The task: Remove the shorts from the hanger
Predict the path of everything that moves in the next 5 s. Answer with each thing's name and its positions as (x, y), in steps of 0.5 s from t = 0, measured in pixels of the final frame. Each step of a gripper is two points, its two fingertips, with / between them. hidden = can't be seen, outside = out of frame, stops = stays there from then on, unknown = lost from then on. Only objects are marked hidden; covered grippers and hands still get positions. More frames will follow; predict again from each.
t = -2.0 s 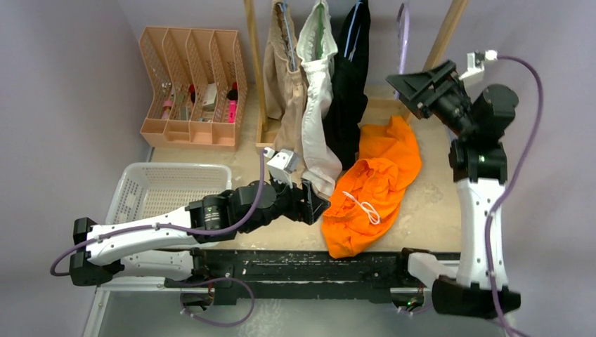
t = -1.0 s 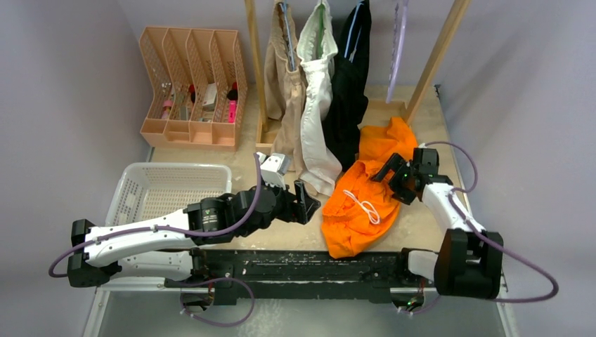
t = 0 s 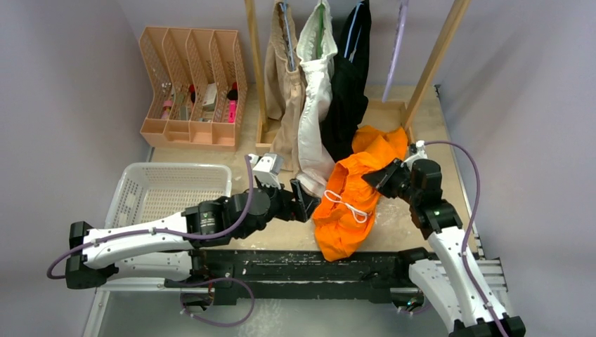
orange shorts: (355, 191) (344, 197) (341, 218) (345, 218) (346, 218) (347, 220) (350, 225) (296, 211) (242, 176) (191, 157) (176, 177)
robot's left gripper: (296, 193)/(320, 199) (317, 193)/(341, 203) (309, 189)/(332, 199) (334, 203)/(358, 215) (352, 194)/(377, 206) (355, 208)/(358, 210) (350, 207)/(352, 209) (290, 188)/(293, 189) (237, 164)/(239, 164) (175, 136)/(178, 135) (153, 163)/(155, 161)
robot's right gripper: (364, 176)/(365, 177) (354, 175)/(354, 175) (353, 178)/(354, 179) (391, 147)/(412, 165) (426, 160)/(445, 186) (426, 164)/(445, 190) (421, 167)/(439, 193) (405, 172)/(422, 195) (398, 170)/(415, 192) (396, 170)/(413, 191) (392, 167)/(410, 188)

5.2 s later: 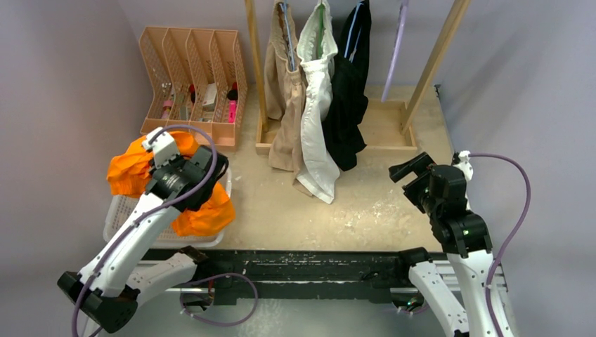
orange shorts: (171, 184) (167, 193) (163, 201) (163, 201) (172, 194) (175, 195) (180, 193) (188, 190) stops
white plastic basket: (170, 205) (170, 205) (170, 205) (170, 205) (170, 205) (170, 205) (174, 202) (181, 196) stops
robot's left gripper: (161, 171)/(163, 169) (145, 188)/(146, 186) (137, 194)/(138, 191) (136, 196)/(137, 193) (159, 192)/(169, 177) (169, 181)/(180, 167) (210, 192)/(211, 190) (204, 184)/(215, 172) (175, 174)/(192, 156) (190, 169)/(207, 152) (193, 170)/(211, 154)
robot's right gripper: (392, 168)/(411, 188) (393, 169)/(412, 188) (393, 168)/(412, 188) (393, 169)/(413, 188) (401, 169)/(421, 189) (396, 169)/(415, 189) (376, 168)/(397, 181) (372, 157)/(393, 161) (363, 134)/(382, 133) (347, 99)/(369, 99) (349, 65)/(368, 67)

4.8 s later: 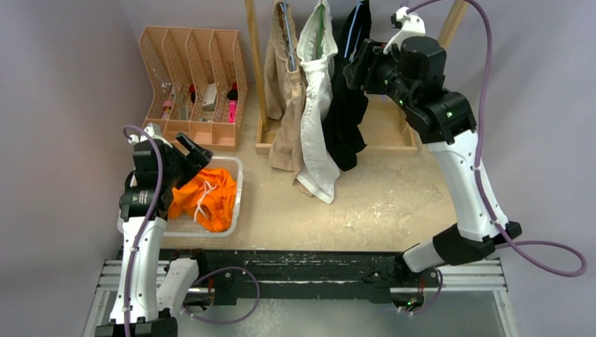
black shorts: (346, 91) (346, 91) (346, 91) (346, 91) (350, 92) (355, 94) (357, 117) (359, 140) (358, 162) (356, 176) (356, 176)
blue wire hanger: (353, 33) (353, 33) (353, 33) (353, 33) (360, 30) (369, 26) (370, 57) (372, 93) (378, 137) (381, 164) (379, 165)
robot's left gripper: (193, 169)/(211, 153) (191, 173)/(209, 157) (184, 174)/(204, 158) (183, 176)/(203, 159) (184, 176)/(203, 159) (187, 176)/(208, 159) (197, 171)/(217, 155) (224, 171)/(244, 160) (254, 174)/(274, 169) (325, 207)/(344, 214) (356, 211)/(372, 218)
robot's right gripper: (347, 68)/(369, 70) (341, 50)/(360, 52) (337, 52)/(353, 55) (341, 43)/(352, 46) (349, 39)/(350, 40) (361, 32)/(361, 32) (360, 60)/(360, 60) (364, 117)/(364, 117) (365, 172)/(365, 172) (370, 178)/(370, 178) (365, 178)/(365, 178)

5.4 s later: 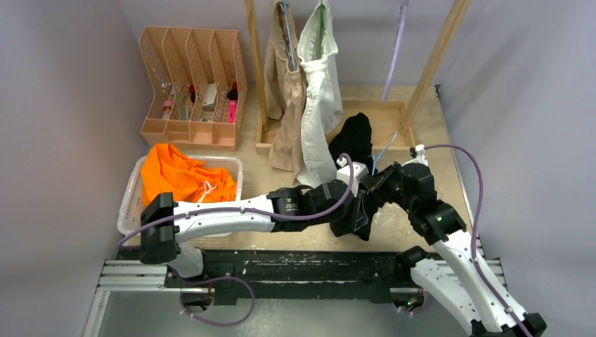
black shorts: (355, 176) (357, 176) (360, 176) (370, 175) (375, 174) (372, 177) (372, 177) (372, 177) (371, 177) (370, 179) (366, 182)
blue wire hanger: (377, 166) (378, 166) (383, 168) (401, 173) (418, 173) (410, 174) (408, 175) (405, 176) (401, 185) (396, 193) (389, 190)
robot's left gripper: (363, 217)/(367, 219) (354, 218)/(355, 219) (352, 214)/(353, 215) (345, 211)/(346, 211) (320, 218)/(331, 222) (362, 202)/(381, 211) (374, 203)/(384, 208) (377, 203)/(379, 204) (356, 210)/(358, 210) (350, 235)/(351, 235) (336, 224)/(338, 225)
robot's right gripper: (364, 179)/(364, 179) (364, 182)/(364, 182) (369, 177)/(370, 177) (382, 175)/(382, 175) (401, 178)/(401, 178) (392, 182)/(392, 182) (391, 182)/(391, 182) (389, 182)/(389, 182) (391, 188)/(391, 188) (392, 188)/(392, 188) (387, 185)/(387, 185)

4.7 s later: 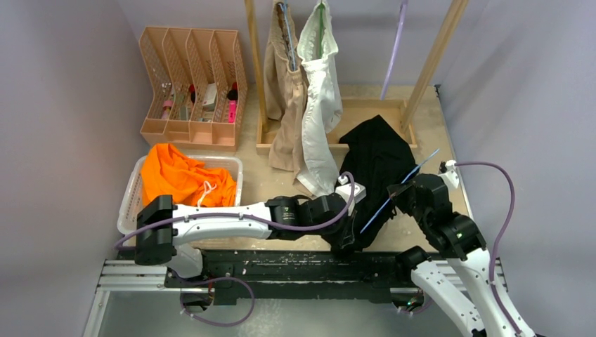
blue wire hanger: (395, 193) (386, 188) (375, 183) (370, 184) (367, 185) (360, 180) (352, 174) (348, 159) (346, 134) (350, 94) (353, 55)
robot's left gripper: (351, 239)/(352, 240) (322, 209)/(324, 209) (315, 196)/(333, 200) (344, 215)/(361, 222) (346, 227)/(347, 227) (332, 219)/(333, 220) (316, 215)/(317, 216) (309, 207)/(310, 208) (322, 187)/(324, 188) (333, 146)/(335, 146) (338, 119)/(340, 119)
robot's right gripper: (391, 187)/(391, 187) (379, 183)/(379, 183) (366, 180)/(366, 180) (360, 182)/(360, 182) (357, 181)/(357, 181) (346, 180)/(353, 188) (377, 171)/(387, 184) (382, 174)/(394, 187) (379, 174)/(390, 185) (382, 176)/(394, 188) (383, 177)/(395, 189)

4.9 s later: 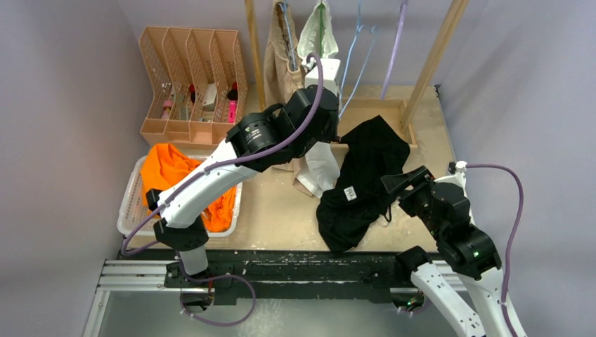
blue wire hanger: (354, 58) (351, 42) (358, 35) (368, 40) (371, 41) (376, 40) (359, 40) (372, 43) (360, 40) (355, 39) (352, 39)
robot's left gripper: (337, 119)/(338, 120) (339, 103)/(340, 103) (347, 91)/(348, 91) (358, 96)/(359, 96) (360, 96)/(362, 96) (362, 96)/(364, 96) (356, 102)/(368, 102) (336, 117)/(359, 119) (306, 152)/(327, 157) (291, 187)/(310, 191) (292, 198)/(311, 202)
robot's right gripper: (383, 177)/(395, 189) (379, 180)/(392, 192) (378, 179)/(391, 191) (379, 180)/(391, 192) (378, 179)/(391, 191) (377, 179)/(390, 191) (380, 180)/(392, 193) (372, 176)/(391, 191) (368, 174)/(391, 189) (370, 153)/(393, 165) (369, 168)/(384, 174)

